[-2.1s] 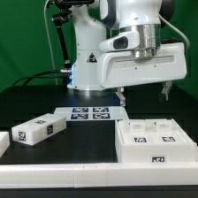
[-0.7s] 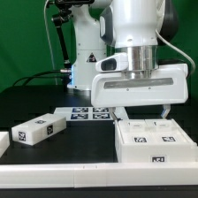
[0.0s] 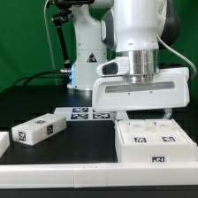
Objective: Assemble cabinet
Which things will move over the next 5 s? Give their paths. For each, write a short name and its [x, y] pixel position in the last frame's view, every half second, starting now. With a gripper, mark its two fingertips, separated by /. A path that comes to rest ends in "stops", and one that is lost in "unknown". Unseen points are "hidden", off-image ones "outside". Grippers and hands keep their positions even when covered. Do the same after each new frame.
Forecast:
white cabinet body with two doors: [154, 144] [154, 144] [154, 144] [150, 143] [147, 142] [147, 136] [147, 132] [147, 130] [148, 128] stops
gripper: [123, 131]/[160, 129] [124, 138]/[161, 135] [121, 139]/[158, 136] [130, 139]/[148, 137] [139, 138]/[140, 138] [140, 123]/[140, 123] [138, 112]/[138, 112] [138, 102]/[138, 102] [139, 98]/[139, 98] [140, 87]/[140, 87] [146, 89]/[146, 89]

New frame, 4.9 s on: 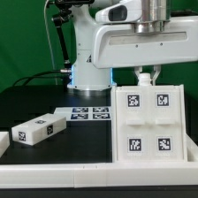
white cabinet body with two doors: [149, 127] [150, 129] [150, 131] stops
gripper: [147, 89]/[147, 89] [147, 86]/[147, 86] [148, 81]/[148, 81] [132, 85]/[153, 83] [85, 98]/[123, 95] [82, 99]/[121, 96] [55, 104]/[93, 104] [53, 105]/[92, 104] [27, 106]/[62, 107] [26, 107]/[60, 109] [23, 111]/[51, 115]

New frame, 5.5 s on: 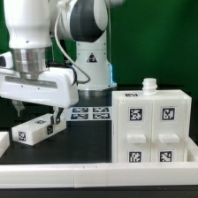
white rectangular cabinet top: [39, 129] [40, 128] [46, 124] [55, 117] [77, 96] [93, 82] [102, 74] [112, 65] [113, 64] [122, 62] [133, 66]
gripper: [25, 119]/[53, 125] [30, 123]/[53, 128] [32, 123]/[52, 127] [48, 110]/[70, 112] [74, 85]/[98, 85] [80, 79]/[104, 79] [89, 68]/[116, 68] [98, 62]/[126, 61] [99, 59]/[130, 58] [102, 58]/[134, 58] [117, 58]/[152, 58]

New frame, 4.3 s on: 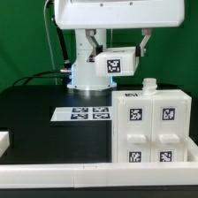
white cabinet body with two doors: [151, 131] [151, 131] [151, 131] [151, 131] [152, 131] [153, 131] [153, 131] [153, 131] [155, 131] [158, 131] [159, 131]
white rectangular cabinet top: [117, 61] [128, 63] [141, 69] [149, 74] [151, 77] [152, 79] [152, 79] [151, 79] [153, 79] [160, 79] [160, 79]
gripper: [102, 57]/[134, 57] [112, 58]/[146, 58] [125, 61]/[161, 61] [132, 69]/[167, 70] [130, 72]/[165, 73] [134, 73]/[169, 74] [134, 73]/[169, 74] [135, 73]/[170, 74] [142, 72]/[170, 75] [152, 72]/[167, 77] [160, 71]/[162, 78]

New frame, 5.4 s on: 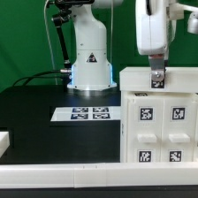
gripper: [163, 71]/[160, 78] [166, 65]/[167, 73] [168, 52]/[173, 57] [158, 52]/[189, 51] [150, 54]/[196, 49] [147, 59]/outside [147, 62]/[195, 54] [149, 64]/[182, 56] [151, 68]/[173, 60] [147, 79]/[170, 70] [151, 80]/[167, 74]

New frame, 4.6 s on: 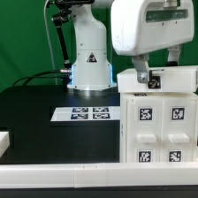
gripper: [148, 81]/[170, 72] [150, 80]/[167, 74] [146, 80]/[170, 75] [143, 80]/[176, 77] [143, 79]/[178, 78] [146, 79]/[176, 79] [154, 79]/[171, 80] [159, 78]/[162, 82] [164, 78]/[156, 82] [167, 77]/[156, 83] [171, 62]/[164, 63]

